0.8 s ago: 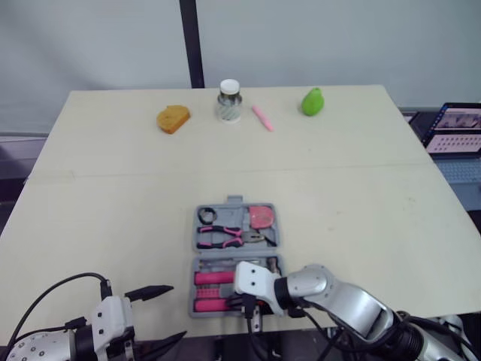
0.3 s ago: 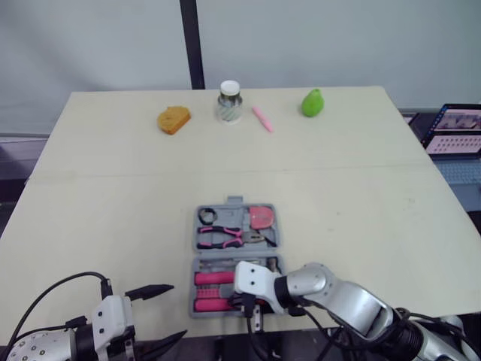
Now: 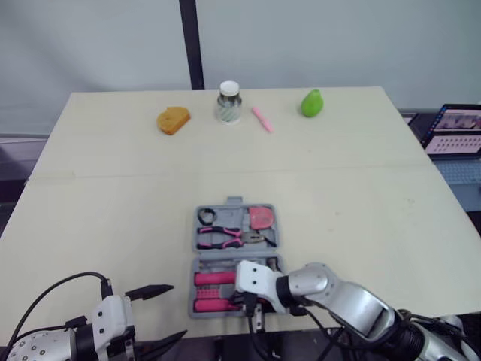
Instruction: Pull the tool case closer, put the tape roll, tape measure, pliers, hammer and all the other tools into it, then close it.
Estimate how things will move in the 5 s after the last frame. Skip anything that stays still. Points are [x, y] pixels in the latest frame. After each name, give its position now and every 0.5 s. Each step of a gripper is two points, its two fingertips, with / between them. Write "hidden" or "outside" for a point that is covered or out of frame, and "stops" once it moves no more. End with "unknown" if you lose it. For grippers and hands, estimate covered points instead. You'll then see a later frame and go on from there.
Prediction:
gray tool case: [238, 259] [241, 259] [238, 259] [240, 259] [242, 259] [243, 261] [242, 266] [242, 272] stops
left gripper: [174, 287]/[187, 330] [165, 256]/[181, 291] [141, 237]/[152, 247] [181, 244]/[186, 249] [200, 250]/[202, 252] [203, 254]/[205, 256] [201, 259]/[204, 261] [200, 264]/[203, 266] [200, 267]/[203, 269] [200, 268]/[203, 270] [191, 272]/[194, 274]
right gripper: [228, 299]/[228, 302] [252, 246]/[252, 249] [313, 242]/[313, 244] [292, 248]/[292, 250] [281, 250]/[281, 252] [278, 252]/[278, 253] [278, 256]/[278, 258] [277, 261]/[277, 263] [277, 263]/[277, 265] [277, 263]/[277, 265] [287, 251]/[286, 254]

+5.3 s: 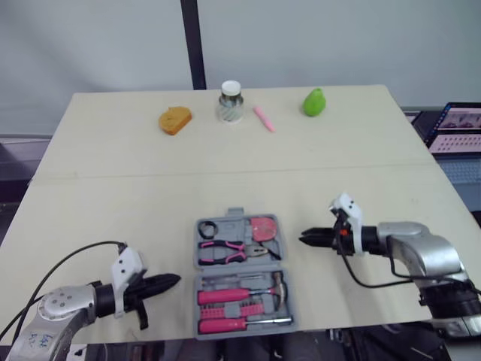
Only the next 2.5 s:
gray tool case: [243, 275] [243, 275] [241, 275] [242, 283] [243, 291] [243, 299]
left gripper: [179, 276]/[181, 278] [202, 310]/[204, 314] [203, 311]/[205, 314] [184, 293]/[186, 297] [164, 276]/[166, 279] [145, 259]/[147, 261]
right gripper: [301, 233]/[298, 239] [273, 229]/[274, 232] [260, 229]/[265, 233] [273, 235]/[276, 245] [286, 240]/[288, 256] [299, 245]/[299, 268]

